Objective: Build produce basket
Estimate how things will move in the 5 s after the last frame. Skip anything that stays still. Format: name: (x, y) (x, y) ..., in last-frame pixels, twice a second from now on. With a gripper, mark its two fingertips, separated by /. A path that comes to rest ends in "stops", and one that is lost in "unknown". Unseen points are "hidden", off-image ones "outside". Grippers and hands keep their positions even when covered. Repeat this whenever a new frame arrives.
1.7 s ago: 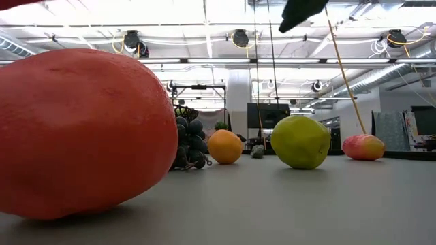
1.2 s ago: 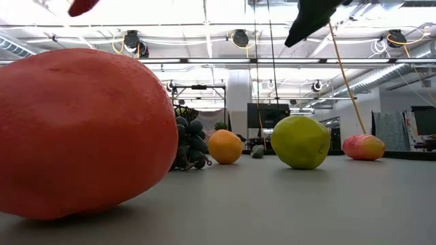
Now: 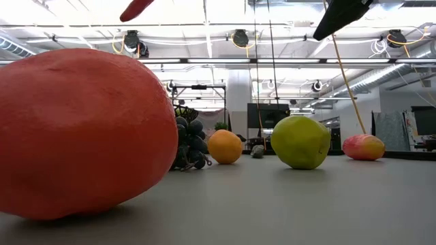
red chili pepper: (141, 3) (146, 9) (143, 47) (136, 82) hidden hidden hidden hidden hidden hidden hidden
dark green cucumber: (258, 152) (258, 152) (258, 152) (258, 152) (258, 152) (258, 152) (258, 152) (258, 152) (255, 146) (242, 107) (242, 76)
robot's left gripper: outside outside (146, 58)/(152, 60) (144, 90)/(152, 91) (146, 77)/(160, 75) (132, 49)/(140, 43) (129, 51)/(134, 46) stops
robot's right gripper: (332, 12)/(318, 37) (332, 13)/(318, 37) (332, 13)/(317, 36) (316, 18)/(306, 32) (283, 64)/(289, 59) (246, 93)/(263, 96) (255, 118)/(273, 122) (255, 149)/(273, 148) (258, 154)/(265, 153) (246, 110)/(248, 112) (255, 75)/(254, 76)

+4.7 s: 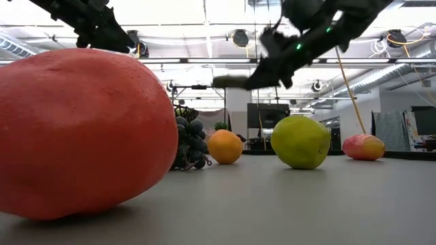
dark green cucumber: (235, 82) (246, 72) (241, 57) (236, 42) (234, 28) (234, 9) (242, 0) (235, 1) (218, 7) (154, 44) hidden
robot's left gripper: (130, 51)/(135, 46) (131, 50)/(135, 45) (131, 50)/(135, 45) (131, 50)/(135, 45) (135, 51)/(139, 45) (180, 40)/(182, 29) (219, 4)/outside outside outside (153, 46)/(156, 45) (133, 91)/(137, 90)
robot's right gripper: (245, 86)/(247, 88) (264, 82)/(262, 82) (258, 69)/(257, 70) (248, 45)/(249, 49) (247, 38)/(247, 42) (247, 22)/(246, 26) (246, 7)/(245, 11) (239, 15)/(238, 18) (243, 2)/(240, 15) (250, 9)/(244, 25) (250, 10)/(244, 25)

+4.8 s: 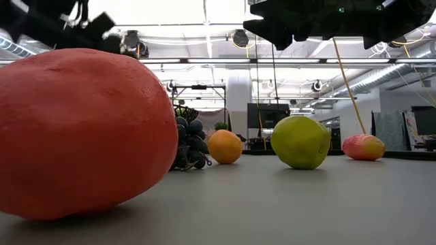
green apple: (300, 142) (300, 142) (300, 142) (300, 142) (300, 142) (300, 142) (300, 142) (299, 136) (281, 97) (259, 43) (253, 22)
robot's left gripper: (137, 76)/(140, 75) (129, 101)/(133, 99) (125, 95)/(134, 92) (126, 68)/(133, 63) (136, 52)/(142, 47) (140, 40)/(147, 34) (142, 35)/(149, 30) (148, 39)/(156, 35) (147, 45)/(154, 40) (141, 55)/(143, 44) (127, 41)/(123, 24)
robot's right gripper: (250, 10)/(244, 25) (249, 12)/(244, 26) (248, 17)/(245, 31) (256, 57)/(253, 72) (281, 82)/(276, 103) (292, 84)/(287, 109) (290, 109)/(292, 128) (293, 132)/(296, 148) (272, 80)/(267, 93) (256, 46)/(250, 33) (247, 13)/(249, 12)

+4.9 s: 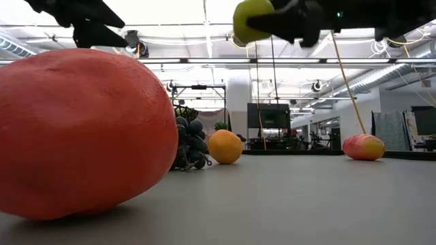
green apple: (254, 20) (251, 29) (252, 24) (254, 19) (257, 12) (234, 38) (215, 67) (196, 96) (185, 114) stops
robot's left gripper: (129, 44)/(125, 27) (134, 28)/(131, 14) (140, 22)/(138, 9) (140, 22)/(138, 9) (140, 23)/(138, 10) (139, 23)/(139, 16) (131, 14)/(132, 5) (130, 17)/(130, 9) (130, 17)/(130, 9) (131, 19)/(132, 9) (155, 32)/(158, 26)
robot's right gripper: (248, 20)/(248, 11) (244, 9)/(248, 35) (245, 3)/(247, 32) (249, 7)/(249, 15) outside/(250, 8) (226, 22)/(236, 43) (163, 57)/(177, 72) (152, 89)/(170, 103) (162, 41)/(178, 60) (232, 51)/(242, 63) (287, 87)/(296, 91)

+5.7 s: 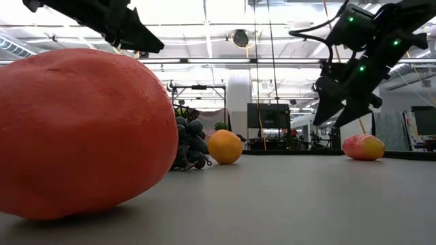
red and yellow mango: (363, 147) (363, 147) (363, 147) (362, 147) (356, 146) (329, 130) (291, 74) (283, 45) (285, 37) (282, 31) (278, 37)
robot's left gripper: (160, 50)/(164, 47) (160, 51)/(164, 48) (160, 51)/(164, 48) (160, 51)/(164, 48) (160, 51)/(164, 48) (161, 49)/(165, 46) (164, 40)/(169, 36) (164, 40)/(169, 35) (167, 37)/(169, 29) (167, 37)/(169, 28) (168, 33)/(171, 25)
robot's right gripper: (315, 121)/(335, 123) (339, 122)/(361, 121) (359, 126)/(383, 122) (355, 140)/(379, 132) (354, 154)/(372, 145) (326, 138)/(337, 137) (278, 74)/(284, 84) (279, 49)/(274, 49) (283, 48)/(275, 41) (276, 35)/(273, 39) (268, 30)/(272, 48)

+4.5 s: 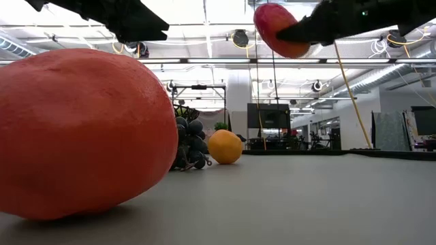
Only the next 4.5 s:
red and yellow mango: (282, 31) (278, 37) (262, 28) (246, 19) (242, 22) (242, 27) (204, 36) (166, 43) hidden hidden
robot's left gripper: (167, 37)/(169, 28) (168, 33)/(171, 25) (174, 12)/outside (197, 12)/outside (227, 18)/outside (241, 17)/(248, 0) (219, 29)/(226, 19) (142, 47)/(152, 49) (152, 73)/(162, 72) (154, 75)/(164, 73)
robot's right gripper: (276, 35)/(273, 39) (268, 30)/(272, 48) (250, 18)/(250, 37) (236, 16)/(235, 27) (234, 22)/(233, 30) (234, 28)/(233, 35) (237, 25)/(235, 39) (250, 41)/(249, 51) (252, 46)/(249, 54) (250, 41)/(249, 50)

